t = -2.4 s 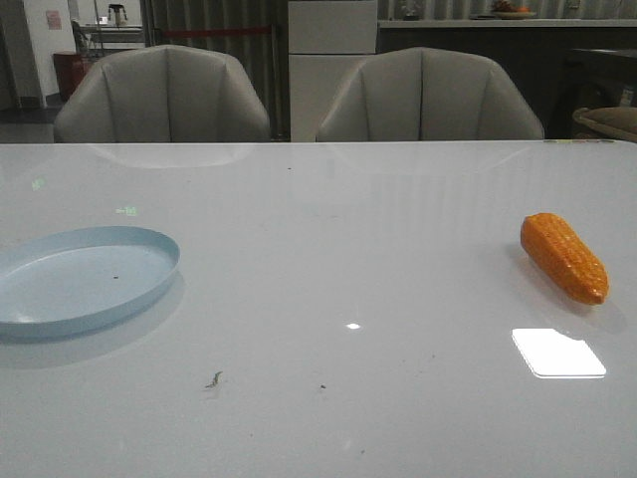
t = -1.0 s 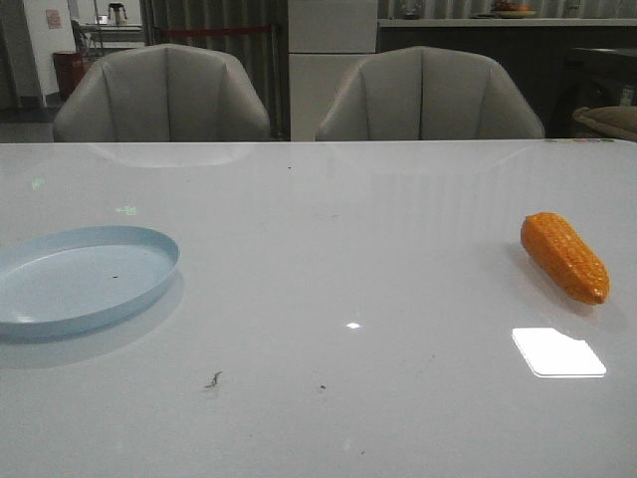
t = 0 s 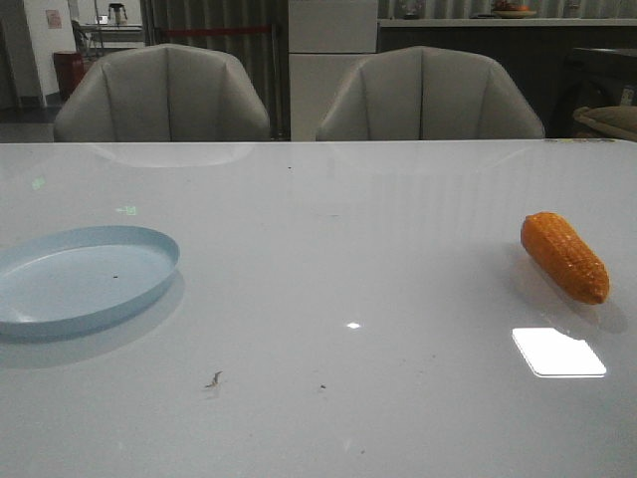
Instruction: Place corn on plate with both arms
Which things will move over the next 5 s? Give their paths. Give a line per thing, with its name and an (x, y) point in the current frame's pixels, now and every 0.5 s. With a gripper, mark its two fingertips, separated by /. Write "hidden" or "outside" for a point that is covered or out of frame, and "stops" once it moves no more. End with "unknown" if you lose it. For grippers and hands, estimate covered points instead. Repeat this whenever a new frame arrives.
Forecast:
light blue plate: (72, 281) (72, 281) (72, 281) (72, 281) (72, 281) (72, 281) (95, 259) (192, 156) (324, 217) (345, 265) (344, 272)
robot's left gripper: outside outside outside outside/(30, 169) outside/(43, 223) outside/(46, 239) (21, 234)/(34, 233) (118, 105)/(128, 100) (283, 161)/(294, 157) (276, 219)/(308, 209) outside

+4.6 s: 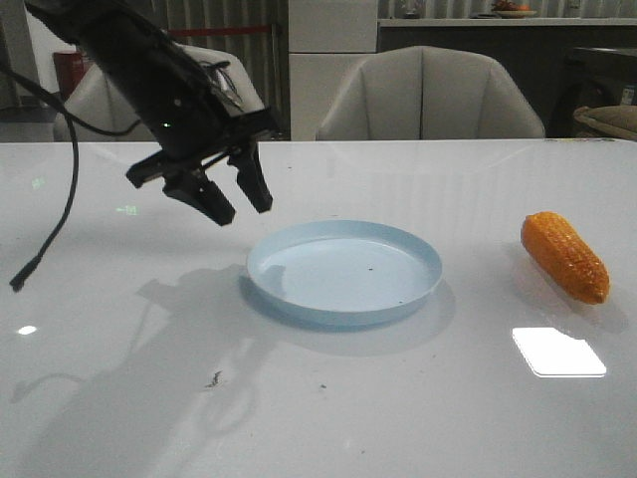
orange corn cob: (564, 257) (564, 257) (564, 257) (565, 257) (566, 257) (567, 257) (537, 179) (396, 128) (343, 227) (343, 257) (343, 257)
robot's left gripper: (264, 195)/(295, 185) outside outside stops
robot's right gripper: outside outside outside (590, 154)/outside (554, 227)/(620, 226) (552, 265)/(612, 263) (524, 188)/(571, 187) (353, 126)/(397, 122) (323, 252)/(365, 242) (319, 265)/(372, 250) (362, 9)/(426, 8)

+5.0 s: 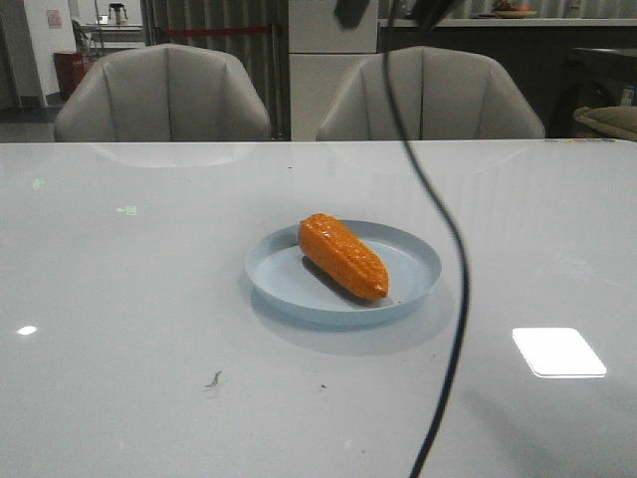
robot's right gripper: (359, 14)/(423, 13) outside stops

